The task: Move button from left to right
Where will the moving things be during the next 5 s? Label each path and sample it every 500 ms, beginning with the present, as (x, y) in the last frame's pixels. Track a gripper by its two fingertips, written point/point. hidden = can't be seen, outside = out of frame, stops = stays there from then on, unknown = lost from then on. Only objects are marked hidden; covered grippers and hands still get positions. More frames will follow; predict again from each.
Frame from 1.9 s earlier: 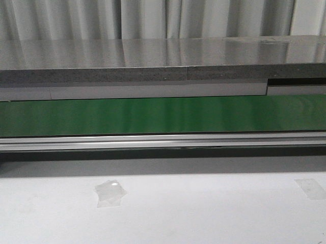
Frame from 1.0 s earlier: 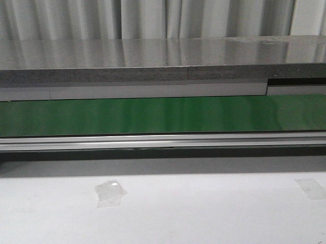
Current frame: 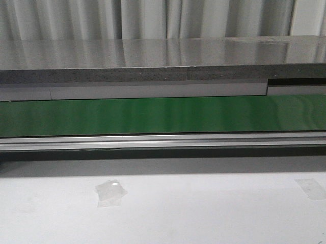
black push button with yellow cap: hidden hidden hidden hidden (2, 109) (23, 110) (45, 110) (69, 110) (94, 109) (120, 109) (144, 108)

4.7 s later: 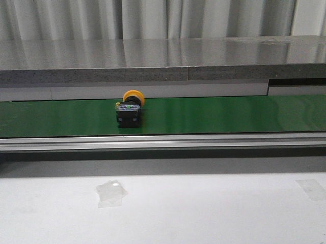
black push button with yellow cap: (130, 109) (153, 108) (177, 108) (202, 107) (224, 107) (246, 106) (268, 106) (276, 98) (299, 65) hidden hidden
robot's right gripper: outside outside outside outside outside (274, 81)/(305, 83) (263, 102)/(291, 100) (268, 112)/(287, 110) (286, 67)/(304, 63) outside outside

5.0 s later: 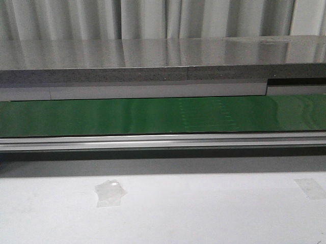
robot's right gripper: outside outside outside outside outside (314, 26)/outside outside outside outside stops

